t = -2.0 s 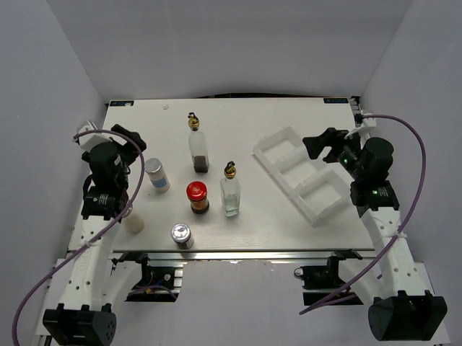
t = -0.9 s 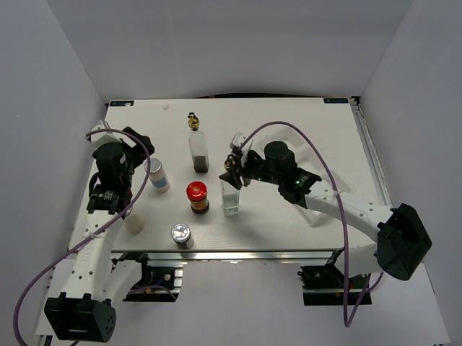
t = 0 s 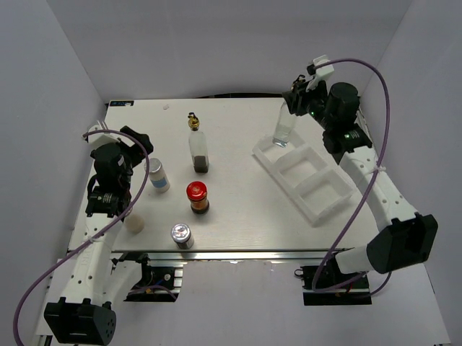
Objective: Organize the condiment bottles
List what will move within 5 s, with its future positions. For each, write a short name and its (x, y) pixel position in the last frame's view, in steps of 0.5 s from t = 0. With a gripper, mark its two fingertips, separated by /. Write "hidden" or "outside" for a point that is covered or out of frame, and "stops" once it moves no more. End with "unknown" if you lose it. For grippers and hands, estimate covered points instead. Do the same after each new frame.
clear glass bottle with gold spout: (287, 118) (293, 120) (296, 117) (291, 115) (291, 123) (293, 126) stops
gold-spout bottle with dark contents: (198, 146) (198, 146) (198, 146) (198, 146) (198, 146) (198, 146) (198, 146) (198, 146) (198, 146) (199, 146) (235, 131)
robot's left gripper: (125, 149)/(145, 135) (123, 149)/(143, 135) (124, 151)/(144, 136) (124, 149)/(144, 135) (125, 150)/(145, 136) (124, 151)/(144, 137) (124, 152)/(143, 138) (124, 159)/(143, 144) (125, 164)/(143, 148) stops
robot's right gripper: (283, 93)/(292, 89) (286, 96)/(294, 93) (285, 89)/(292, 85) (284, 88)/(291, 84) (283, 101)/(290, 97) (283, 107)/(294, 99) (289, 103)/(307, 91) (248, 113)/(262, 91) (193, 142)/(203, 124) (183, 132)/(188, 125) (224, 109)/(231, 101)

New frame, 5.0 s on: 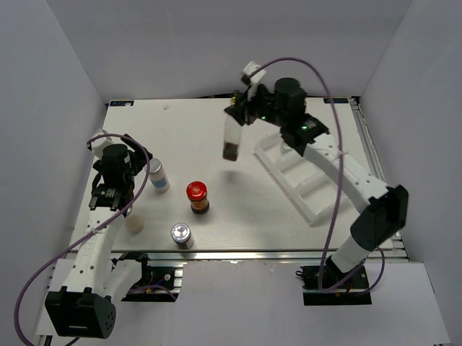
gold-spout bottle with dark contents: (233, 131) (268, 132) (279, 131) (279, 135) stops
red-lidded sauce jar: (198, 197) (198, 197) (198, 197) (198, 197) (198, 197) (198, 197) (198, 197) (198, 197) (227, 188) (286, 155) (307, 156)
robot's left gripper: (125, 165)/(143, 148) (125, 165)/(143, 149) (125, 166)/(143, 149) (125, 167)/(143, 150) (124, 169)/(142, 152) (125, 175)/(144, 158) (127, 175)/(146, 158) (133, 183)/(153, 169) (139, 184)/(158, 171) (154, 177)/(172, 166) (172, 185)/(193, 178)
robot's right gripper: (224, 109)/(231, 101) (269, 104)/(277, 98) (273, 108)/(281, 102) (274, 117)/(283, 112) (275, 108)/(297, 97) (264, 124)/(286, 106) (216, 201)/(223, 179) (195, 206)/(201, 186) (207, 200)/(217, 185) (283, 146)/(302, 143) (301, 149)/(320, 149)

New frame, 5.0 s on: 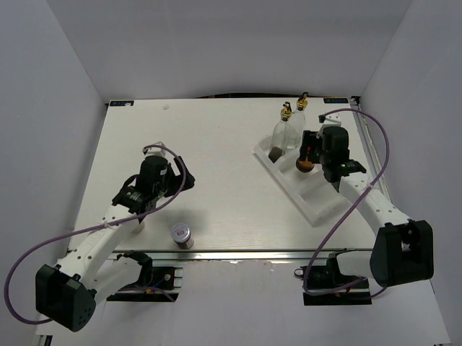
small brown jar with pale lid: (183, 236) (183, 236) (180, 239) (181, 239) (181, 239) (200, 223) (240, 189) (282, 170) (290, 170) (293, 170) (296, 171)
robot's left gripper: (172, 186)/(193, 178) (163, 215)/(187, 211) (161, 228)/(185, 225) (171, 232)/(195, 230) (173, 236)/(192, 234) (189, 221)/(207, 221) (234, 182)/(252, 184) (274, 163)/(291, 165) (285, 161)/(301, 163) (286, 162)/(302, 164) (285, 160)/(306, 162)
robot's right gripper: (301, 149)/(320, 149) (301, 150)/(319, 150) (301, 141)/(324, 141) (304, 133)/(328, 132) (314, 138)/(339, 140) (323, 148)/(347, 154) (335, 152)/(360, 160) (343, 158)/(367, 169) (343, 160)/(367, 171) (340, 160)/(364, 171) (337, 159)/(361, 170)

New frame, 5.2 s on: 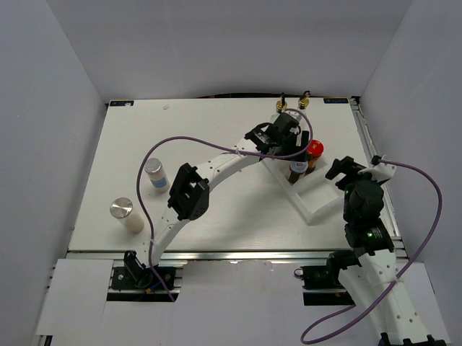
white shaker with blue label: (157, 175) (157, 175) (157, 175) (157, 175) (157, 175) (169, 174) (223, 172) (236, 182) (254, 181) (295, 172) (340, 177)
robot's left gripper: (285, 157)/(306, 160) (261, 169)/(285, 175) (155, 163)/(179, 152) (134, 171)/(155, 158) (141, 171)/(161, 158) (152, 172)/(166, 164) (215, 165)/(232, 165) (233, 179)/(249, 181) (228, 166)/(251, 169) (178, 142)/(200, 134) (171, 148)/(191, 138)
robot's right gripper: (336, 159)/(360, 169) (311, 162)/(335, 162) (282, 171)/(301, 162) (288, 166)/(310, 159) (292, 164)/(314, 158) (301, 160)/(325, 157) (257, 195)/(268, 174) (235, 194)/(243, 175) (237, 185)/(244, 174) (294, 154)/(308, 151) (336, 171)/(350, 177)

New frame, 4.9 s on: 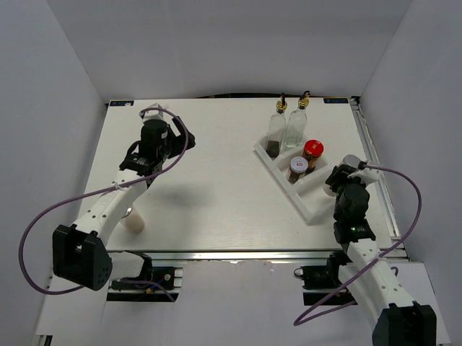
white shaker with blue label: (341, 175) (334, 181) (331, 184) stops
beige shaker with steel lid: (127, 216) (127, 216) (127, 216) (127, 216) (128, 216) (128, 216) (131, 214) (153, 198) (208, 171) (247, 172) (245, 169)
robot's left gripper: (173, 146)/(193, 137) (170, 153)/(190, 144) (167, 153)/(187, 143) (160, 159)/(180, 148) (125, 177)/(148, 162) (106, 210)/(129, 194) (113, 216)/(130, 204) (130, 196)/(147, 183) (205, 165)/(226, 165) (231, 159)/(252, 165) (227, 160)/(248, 166)
robot's right gripper: (337, 166)/(351, 172) (330, 172)/(344, 177) (325, 168)/(348, 174) (338, 158)/(362, 167) (320, 139)/(346, 142) (308, 144)/(334, 144) (307, 145)/(333, 144) (314, 144)/(340, 146) (344, 137)/(370, 147) (278, 172)/(292, 151) (243, 191)/(248, 168)

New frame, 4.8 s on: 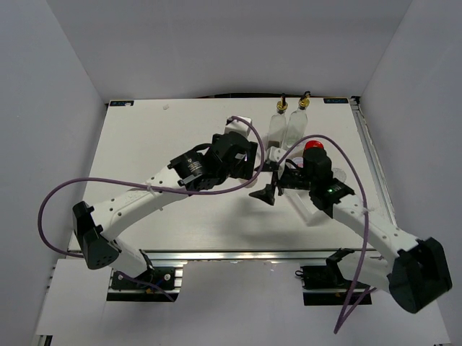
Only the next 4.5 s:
beige shaker with steel lid: (245, 169) (247, 169) (250, 169) (301, 170) (318, 179) (320, 178) (315, 187) stops
robot's left gripper: (230, 160)/(251, 166) (230, 163)/(252, 169) (221, 151)/(249, 154) (178, 140)/(200, 132) (160, 154)/(180, 144) (159, 154)/(178, 143) (158, 153)/(178, 143) (157, 153)/(177, 143) (138, 153)/(159, 140) (129, 156)/(149, 141)
robot's right gripper: (248, 193)/(253, 170) (233, 184)/(240, 161) (235, 174)/(244, 158) (286, 165)/(305, 159) (308, 172)/(329, 172) (310, 168)/(330, 169) (309, 169)/(332, 171) (317, 148)/(343, 153) (358, 145)/(381, 160) (360, 147)/(382, 162)

